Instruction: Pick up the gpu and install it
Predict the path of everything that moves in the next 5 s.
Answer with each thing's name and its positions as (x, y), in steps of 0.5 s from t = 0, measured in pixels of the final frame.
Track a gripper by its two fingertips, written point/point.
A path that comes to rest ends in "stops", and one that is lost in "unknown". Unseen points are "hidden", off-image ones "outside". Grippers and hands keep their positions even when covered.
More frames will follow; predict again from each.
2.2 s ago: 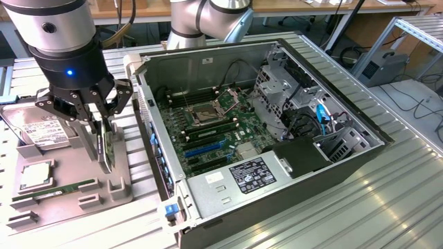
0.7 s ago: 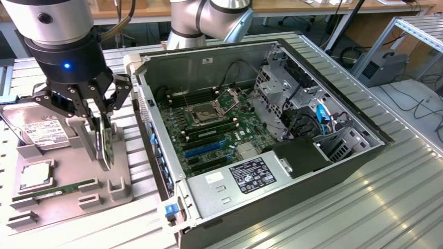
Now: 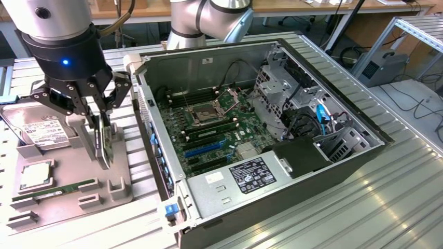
green graphics card: (102, 137) (102, 136) (101, 135) (101, 134) (100, 132) (100, 131) (99, 129) (99, 128) (98, 126) stops
gripper: (152, 111)/(143, 112) (152, 110)/(143, 110) (152, 108)/(143, 109) (152, 106)/(143, 107) (152, 105)/(142, 106) (151, 103)/(142, 104) (151, 102)/(142, 103) (151, 100)/(142, 101) (151, 99)/(141, 99) stops

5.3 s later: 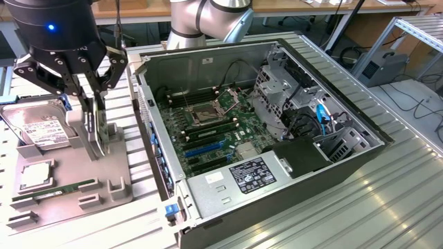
green graphics card: (97, 122) (96, 121) (96, 119) (95, 118) (95, 116) (94, 114) (94, 113) (93, 111) (92, 110) (92, 108) (91, 106)
gripper: (150, 95)/(141, 96) (150, 93)/(140, 94) (150, 92)/(140, 92) (150, 90)/(140, 90) (149, 88)/(140, 89) (149, 87)/(139, 87) (149, 85)/(139, 85) (149, 83)/(139, 83) (148, 81)/(138, 81) stops

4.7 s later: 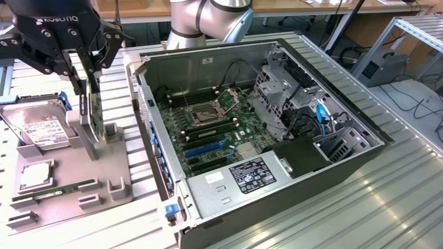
green graphics card: (91, 107) (91, 105) (90, 104) (89, 102) (88, 100) (88, 98) (87, 96) (86, 94) (85, 92) (85, 90) (84, 88)
gripper: (148, 78)/(138, 79) (148, 77)/(137, 77) (148, 75)/(137, 75) (147, 73)/(137, 74) (147, 72)/(137, 72) (147, 70)/(136, 70) (147, 68)/(136, 69) (146, 66)/(136, 66) (146, 64)/(135, 65) (146, 62)/(135, 63) (146, 61)/(135, 61)

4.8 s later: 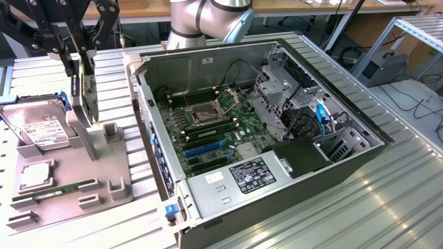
green graphics card: (84, 89) (84, 87) (83, 85) (83, 85) (84, 85) (87, 85) (89, 86) (91, 87) (93, 88) (94, 88) (96, 89)
gripper: (146, 61)/(135, 62) (145, 59)/(134, 59) (145, 57)/(134, 57) (145, 57)/(134, 57) (146, 57)/(135, 58) (148, 58)/(137, 59) (150, 59)/(139, 60) (151, 60)/(140, 61) (152, 62)/(141, 62) stops

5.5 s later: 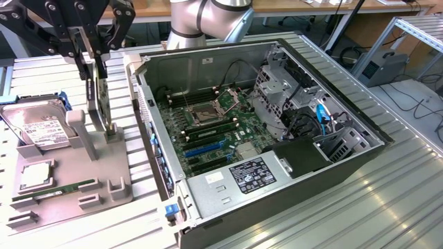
green graphics card: (98, 90) (100, 90) (102, 91) (103, 91) (105, 92) (107, 92) (108, 92) (109, 93) (111, 93) (113, 93) (115, 93)
gripper: (156, 65)/(145, 65) (158, 66)/(147, 66) (159, 66)/(148, 67) (161, 67)/(150, 68) (162, 68)/(151, 68) (163, 68)/(152, 69) (164, 69)/(153, 69) (165, 69)/(155, 70) (167, 69)/(156, 70) stops

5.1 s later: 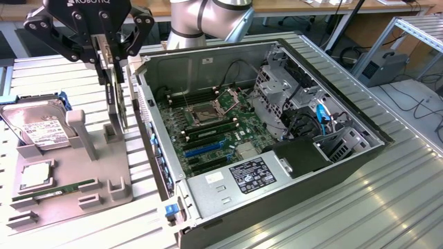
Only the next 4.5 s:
green graphics card: (115, 93) (117, 93) (119, 93) (121, 93) (123, 93) (126, 93) (128, 93) (133, 93) (137, 92) (141, 92)
gripper: (170, 70)/(159, 71) (171, 71)/(161, 71) (173, 71)/(162, 72) (174, 71)/(164, 72) (176, 72)/(166, 72) (178, 72)/(168, 73) (181, 73)/(170, 73) (184, 73)/(174, 74) (188, 73)/(178, 73) (192, 73)/(182, 74)

